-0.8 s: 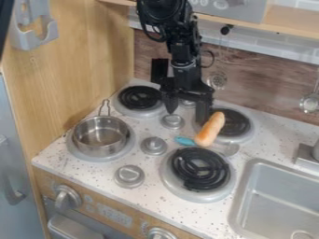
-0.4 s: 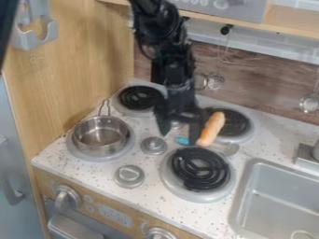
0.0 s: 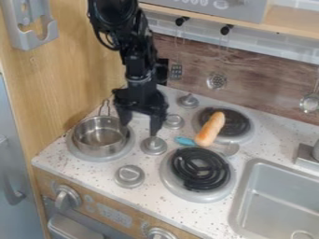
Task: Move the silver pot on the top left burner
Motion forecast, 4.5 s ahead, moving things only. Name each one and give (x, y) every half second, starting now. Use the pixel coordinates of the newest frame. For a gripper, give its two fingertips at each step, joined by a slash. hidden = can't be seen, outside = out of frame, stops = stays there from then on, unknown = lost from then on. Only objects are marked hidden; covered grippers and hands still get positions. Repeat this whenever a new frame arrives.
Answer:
silver pot: (100, 134) (100, 134) (105, 131) (116, 124) (126, 115) (136, 105) (146, 96) (140, 104) (145, 109) (145, 109)
black robot gripper: (124, 125)/(153, 136) (116, 137)/(141, 147) (117, 141)/(135, 149) (134, 135)/(140, 138) (143, 126)/(147, 128) (150, 117)/(154, 118) (158, 107)/(161, 109) (147, 117)/(155, 120) (129, 98)/(152, 112) (125, 105)/(155, 114)

